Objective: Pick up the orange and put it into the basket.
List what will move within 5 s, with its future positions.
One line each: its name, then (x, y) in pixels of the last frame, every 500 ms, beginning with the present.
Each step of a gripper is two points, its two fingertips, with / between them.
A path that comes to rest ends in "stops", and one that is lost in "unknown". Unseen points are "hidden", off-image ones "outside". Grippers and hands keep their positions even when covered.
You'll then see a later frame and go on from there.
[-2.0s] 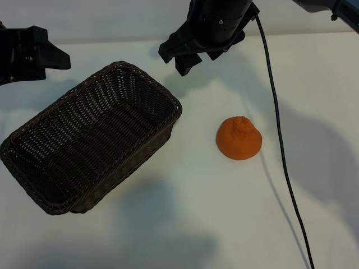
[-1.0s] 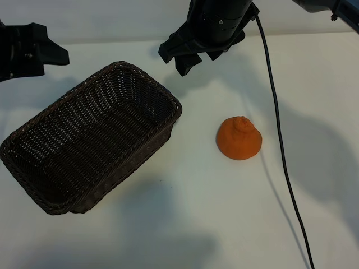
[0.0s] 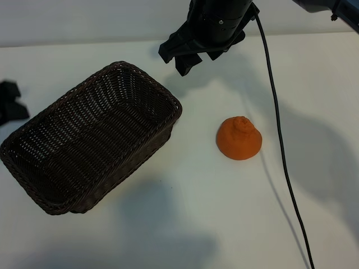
dark brown wicker basket: (91, 138) (91, 138) (91, 138) (91, 138) (91, 138) (91, 139) (93, 141) (100, 147) (104, 154) (99, 145) (104, 131)
robot's left gripper: outside/(26, 109) outside/(5, 162) outside/(10, 166) (9, 183)/(32, 163) (20, 181)/(42, 161) (25, 189)/(46, 172) (34, 182)/(40, 177) (39, 179)/(45, 175) (36, 178)/(42, 174) (23, 159)/(29, 156) (21, 148)/(28, 146)

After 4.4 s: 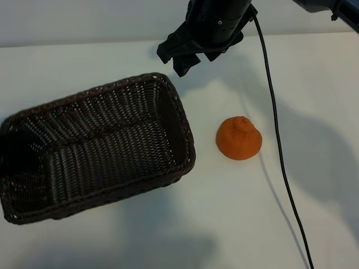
dark brown wicker basket: (98, 149) (103, 135) (108, 122) (113, 108) (138, 109) (144, 110) stops
robot's left gripper: (29, 169)/(35, 166) (12, 149)/(19, 146) (28, 130)/(34, 128) (53, 108)/(59, 107) (77, 108)/(83, 107) (85, 111)/(90, 110) (75, 108)/(99, 100) (55, 102)/(80, 95) (51, 90)/(76, 83) stops
robot's right gripper: (180, 70)/(205, 58) (180, 70)/(205, 58) (180, 71)/(205, 58) (180, 71)/(205, 58) (180, 70)/(205, 58) (180, 70)/(205, 58) (180, 70)/(205, 58) (178, 71)/(204, 59) (197, 61)/(221, 45) (224, 30)/(248, 11) (248, 111)/(260, 88)

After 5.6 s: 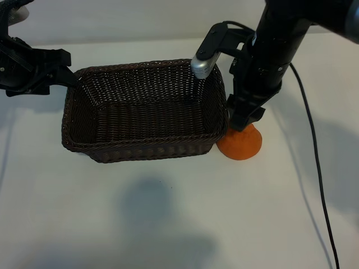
orange with knobby top: (239, 138) (239, 138) (239, 138) (239, 138) (239, 137) (241, 135) (245, 131) (224, 109) (200, 85) (176, 78) (159, 98)
robot's left gripper: (51, 88)/(75, 81) (51, 89)/(76, 82) (51, 89)/(76, 83) (51, 89)/(76, 83) (51, 89)/(76, 83) (51, 89)/(76, 83) (51, 89)/(76, 84) (51, 89)/(76, 84) (53, 92)/(77, 86) (55, 91)/(79, 85) (58, 90)/(82, 83)
robot's right gripper: (237, 127)/(247, 105) (228, 131)/(238, 111) (238, 125)/(249, 105) (240, 125)/(251, 108) (240, 141)/(251, 125) (243, 135)/(246, 131) (251, 131)/(253, 129) (278, 91)/(281, 88) (241, 57)/(243, 54) (179, 76)/(181, 73) (162, 96)/(163, 93)

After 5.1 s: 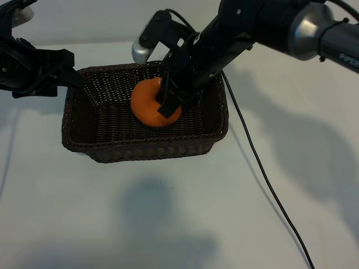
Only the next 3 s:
orange with knobby top: (156, 102) (160, 121) (160, 123) (160, 125) stops
robot's right gripper: (159, 100)/(161, 97) (163, 120)/(164, 118) (153, 121)/(171, 102) (176, 104)/(197, 88) (185, 65)/(211, 51) stops

